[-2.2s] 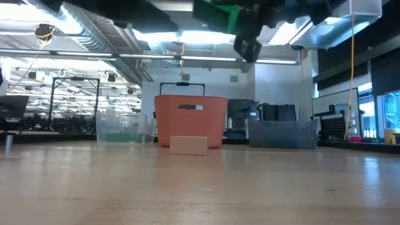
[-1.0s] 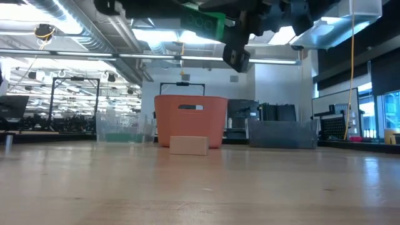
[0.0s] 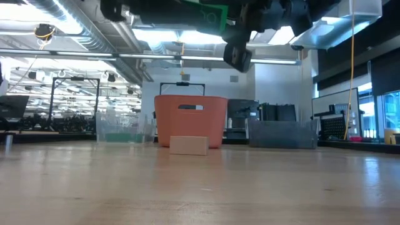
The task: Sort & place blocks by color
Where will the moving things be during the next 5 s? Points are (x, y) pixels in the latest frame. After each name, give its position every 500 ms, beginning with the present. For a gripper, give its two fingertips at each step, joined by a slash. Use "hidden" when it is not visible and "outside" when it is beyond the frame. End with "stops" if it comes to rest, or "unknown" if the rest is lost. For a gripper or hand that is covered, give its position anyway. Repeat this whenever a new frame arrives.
green toy brick: (205, 18) (169, 29) (141, 28) (130, 18) (130, 35) (129, 75) (128, 115) (129, 136) stops
robot's left gripper: (206, 25)/(203, 26) (170, 51)/(167, 51) (139, 29)/(139, 24) (130, 20)/(130, 13) (134, 40)/(135, 35) (122, 89)/(126, 88) (122, 114)/(127, 114) (142, 80)/(150, 75) (153, 12)/outside (149, 3)/outside (149, 3)/outside
robot's right gripper: (201, 10)/(200, 30) (250, 23)/(249, 57) (255, 25)/(255, 55) (248, 3)/(245, 26) (248, 6)/(245, 29) (248, 7)/(246, 31) (248, 12)/(246, 35) (248, 10)/(246, 34) outside/(245, 23) stops

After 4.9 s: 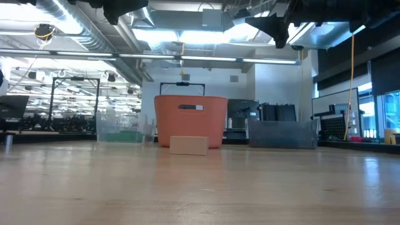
blue block: hidden hidden hidden hidden hidden hidden hidden hidden (226, 7) (245, 33) (269, 65)
robot's right gripper: outside/(245, 21) outside/(245, 21) (248, 4)/(245, 29) (280, 16)/(283, 51) outside outside outside (343, 65)/(344, 75) (220, 4)/(217, 13) outside/(218, 3) (228, 43)/(230, 48)

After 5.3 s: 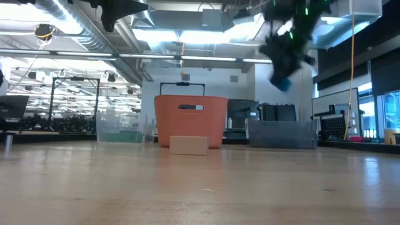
blue block: (283, 84) (298, 122) hidden hidden hidden hidden hidden hidden hidden hidden hidden
rectangular wooden block: (189, 146) (189, 146) (189, 146) (189, 146) (189, 146) (189, 146) (189, 146) (189, 146) (189, 146) (176, 102) (154, 36)
robot's left gripper: (149, 6)/outside (149, 6)/outside (149, 6)/outside (149, 4)/outside (149, 2)/outside (160, 33)/(159, 20) (192, 104)/(188, 102) (192, 136)/(187, 139) (186, 151)/(179, 155) (167, 122)/(164, 121) (152, 23)/(152, 15)
robot's right gripper: (272, 82)/(276, 83) (288, 121)/(293, 122) (272, 111)/(291, 116) (247, 14)/(248, 44) outside/(241, 10) outside/(240, 9) stops

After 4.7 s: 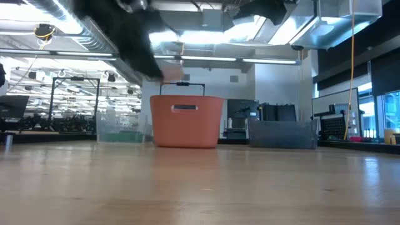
rectangular wooden block: (167, 72) (143, 19) (149, 13) (171, 70) hidden hidden hidden hidden hidden hidden hidden
robot's left gripper: (164, 82)/(163, 80) (145, 1)/outside (147, 7)/outside (176, 80)/(179, 78) (178, 122)/(181, 123) (179, 109)/(186, 110) (183, 30)/(189, 18) (156, 3)/outside (156, 1)/outside stops
robot's right gripper: outside/(241, 10) outside/(240, 8) outside/(240, 8) outside/(239, 7) outside/(239, 8) outside/(239, 8) outside/(239, 8) outside/(238, 6) outside/(240, 8) (290, 15)/(308, 56) outside

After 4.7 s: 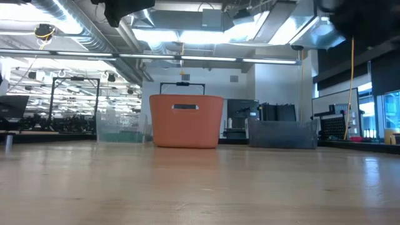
slim wooden block: hidden hidden hidden hidden hidden hidden (203, 6) (193, 7) (189, 8) (175, 8) (157, 8)
robot's left gripper: (156, 3)/outside (156, 3)/outside outside outside outside (160, 3)/outside (176, 10)/outside (188, 9)/outside (199, 14)/outside (196, 9)/outside (167, 10)/(168, 2)
robot's right gripper: (370, 35)/outside outside outside outside (389, 119)/outside outside/(219, 12) (207, 2)/(208, 16) (190, 1)/(191, 13) (186, 3)/(187, 15) outside/(191, 14) (246, 36)/(250, 55)

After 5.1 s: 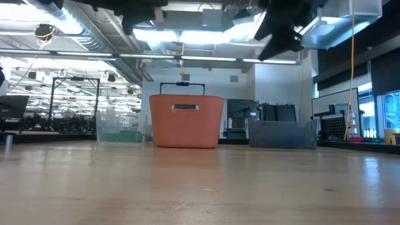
slim wooden block: (159, 15) (179, 54) hidden hidden hidden hidden hidden hidden hidden hidden hidden
robot's left gripper: (167, 13)/(168, 5) (193, 66)/(196, 63) (189, 116)/(195, 115) (188, 98)/(197, 92) (199, 4)/outside (166, 2)/outside (159, 4)/outside (118, 40)/(100, 19) outside outside outside
robot's right gripper: (256, 40)/(259, 59) (258, 45)/(268, 64) (249, 45)/(261, 66) (247, 42)/(258, 63) (243, 34)/(254, 57) outside/(233, 9) outside outside stops

